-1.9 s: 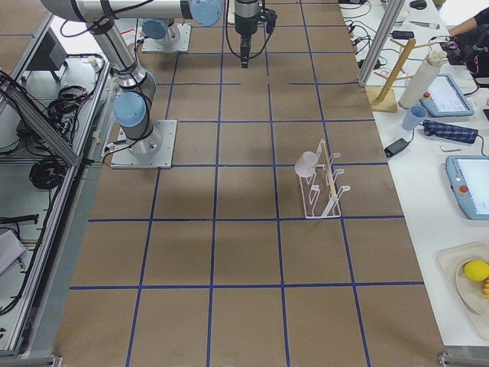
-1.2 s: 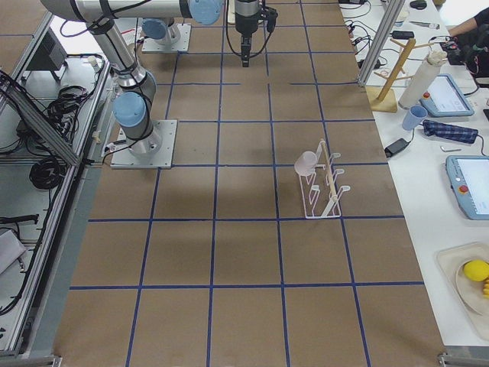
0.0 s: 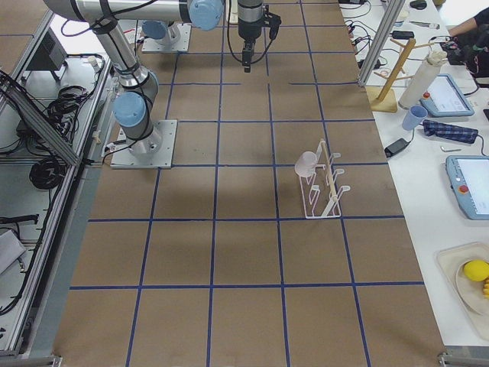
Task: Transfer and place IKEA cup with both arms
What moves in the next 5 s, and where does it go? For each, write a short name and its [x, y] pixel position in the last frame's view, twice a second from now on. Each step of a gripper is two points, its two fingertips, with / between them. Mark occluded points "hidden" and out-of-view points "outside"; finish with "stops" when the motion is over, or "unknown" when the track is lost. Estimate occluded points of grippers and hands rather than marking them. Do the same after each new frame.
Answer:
robot's right gripper: [251, 56]/[248, 72] [260, 72]/[259, 90] [268, 100]/[271, 118] [280, 128]/[288, 147] [292, 143]/[301, 161] [299, 145]/[309, 164] [302, 147]/[311, 165] [302, 148]/[312, 166] [302, 150]/[312, 168] stops

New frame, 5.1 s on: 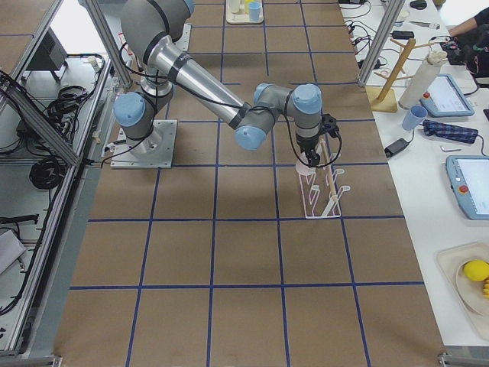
pale pink cup: [306, 163] [306, 160] [304, 154] [297, 138] [285, 102] [273, 66] [267, 47] hidden hidden hidden hidden
robot's right gripper: [304, 153]/[311, 166] [305, 150]/[312, 162] [302, 144]/[309, 156] [296, 129]/[303, 141] [289, 91]/[295, 102] [275, 55]/[277, 67] [262, 18]/[262, 33] outside/[262, 9] outside/[266, 2] outside outside

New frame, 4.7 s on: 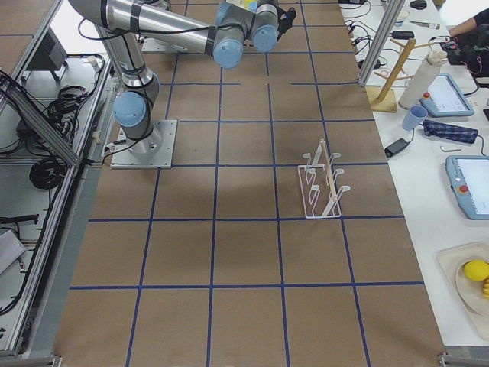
robot's left gripper: outside outside outside outside outside outside outside outside outside outside [236, 1]/[236, 1]
robot's right gripper: outside outside outside outside outside outside/[266, 4] [280, 10]/[267, 32] [263, 31]/[253, 52] [251, 48]/[244, 64] [250, 57]/[244, 71] [251, 61]/[246, 75]

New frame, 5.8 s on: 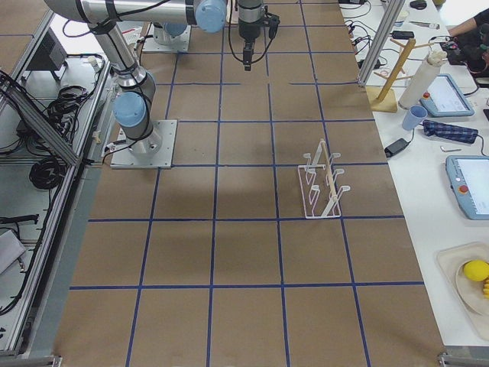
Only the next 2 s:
robot's left gripper: [237, 8]/[238, 9] outside/[239, 7] outside outside outside

